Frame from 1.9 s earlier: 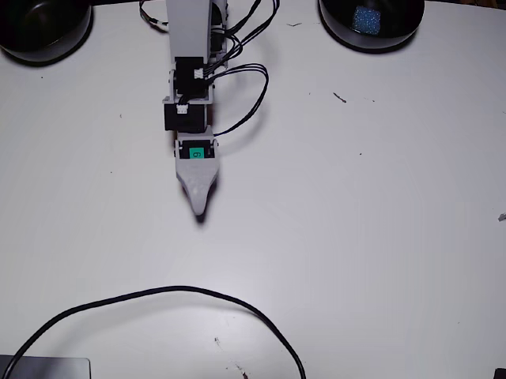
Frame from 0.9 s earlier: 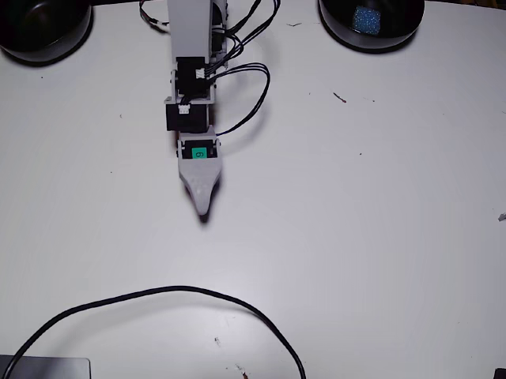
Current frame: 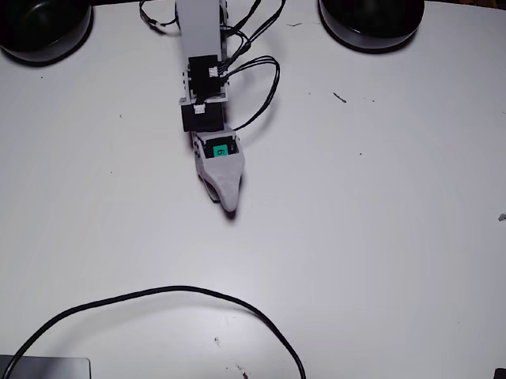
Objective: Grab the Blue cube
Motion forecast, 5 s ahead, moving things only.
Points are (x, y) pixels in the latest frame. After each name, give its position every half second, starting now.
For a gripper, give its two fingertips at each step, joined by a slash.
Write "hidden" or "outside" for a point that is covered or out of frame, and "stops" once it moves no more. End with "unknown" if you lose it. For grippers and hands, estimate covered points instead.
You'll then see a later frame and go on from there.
blue sponge cube: hidden (118, 154) (129, 177) (129, 177) (129, 177) (129, 177) (129, 177) (150, 180) (177, 183) (242, 153) (315, 114)
robot gripper: (217, 201)/(230, 210) (228, 182)/(253, 191) (200, 168)/(245, 172) (144, 164)/(194, 173) (104, 150)/(149, 167) (104, 171)/(149, 186) (106, 171)/(150, 187) (130, 178)/(171, 190) (160, 187)/(196, 194) (229, 162)/(258, 158) (308, 129)/(329, 112)

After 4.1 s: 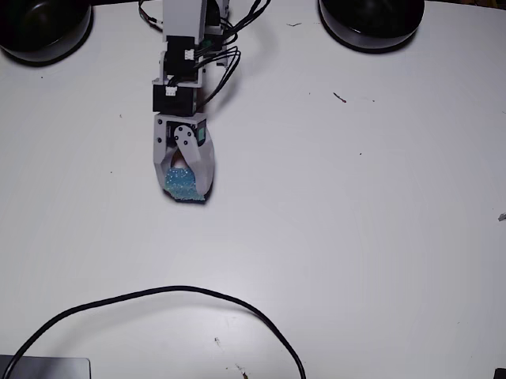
blue sponge cube: (183, 184) (256, 145) (330, 107) (393, 61) (397, 11) (367, 13) (350, 15) (353, 15) stops
robot gripper: (166, 189)/(202, 194) (245, 155)/(272, 149) (324, 122)/(343, 103) (392, 82)/(403, 52) (406, 31)/(410, 2) outside outside outside (371, 102)/(397, 62) (292, 146)/(310, 130) (212, 190)/(223, 197)

